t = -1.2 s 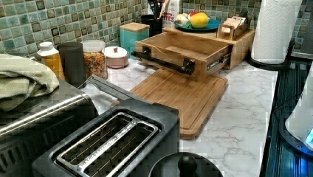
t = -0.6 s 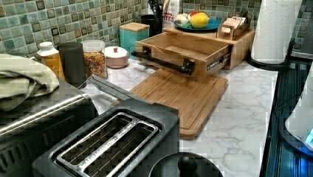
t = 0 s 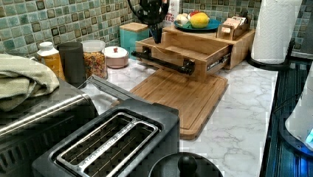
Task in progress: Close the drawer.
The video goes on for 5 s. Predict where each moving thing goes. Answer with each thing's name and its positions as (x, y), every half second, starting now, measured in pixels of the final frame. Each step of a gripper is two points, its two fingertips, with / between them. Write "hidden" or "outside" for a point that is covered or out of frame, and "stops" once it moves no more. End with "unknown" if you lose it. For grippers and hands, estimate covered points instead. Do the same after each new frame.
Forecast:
wooden drawer with black handle: (182, 55) (182, 55) (182, 55) (182, 55) (184, 54) (187, 52) (198, 47) (207, 43) stops
black robot gripper: (156, 43)/(159, 43) (155, 55)/(157, 55) (149, 59)/(151, 58) (153, 67)/(156, 67) (158, 69)/(161, 68) (166, 67)/(168, 67) (180, 59)/(182, 58) (192, 53)/(195, 52) stops

